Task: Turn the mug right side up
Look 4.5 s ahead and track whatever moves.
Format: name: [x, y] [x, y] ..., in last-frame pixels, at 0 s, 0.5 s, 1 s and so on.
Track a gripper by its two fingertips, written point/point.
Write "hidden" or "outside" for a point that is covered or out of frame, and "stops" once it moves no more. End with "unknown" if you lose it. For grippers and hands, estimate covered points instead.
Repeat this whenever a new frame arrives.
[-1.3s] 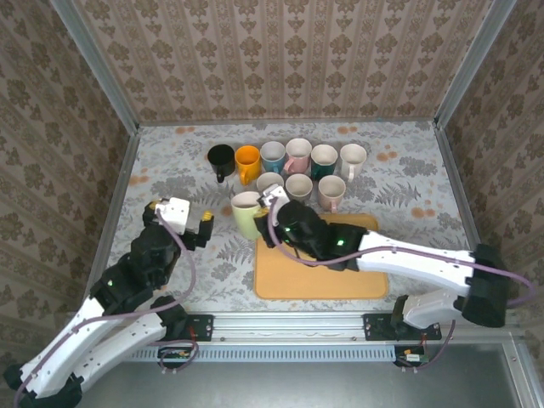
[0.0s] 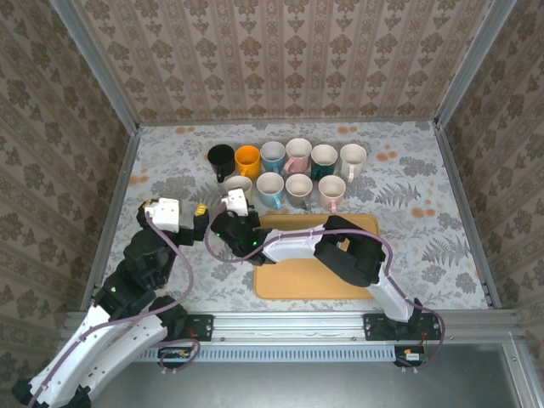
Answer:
robot's left gripper: [162, 200]/[200, 205] [162, 199]/[200, 204] [163, 199]/[201, 204] [180, 199]/[216, 209] [178, 191]/[213, 194] [149, 197]/[180, 191] [148, 202]/[178, 195] [158, 198]/[187, 195] stops
robot's right gripper: [238, 200]/[242, 199] [237, 198]/[247, 196] [241, 203]/[255, 201] [229, 195]/[261, 185] [329, 163]/[366, 161] [374, 182]/[408, 186] [377, 193]/[408, 198] [365, 190]/[394, 191] [364, 185]/[393, 186] [364, 186]/[394, 186]

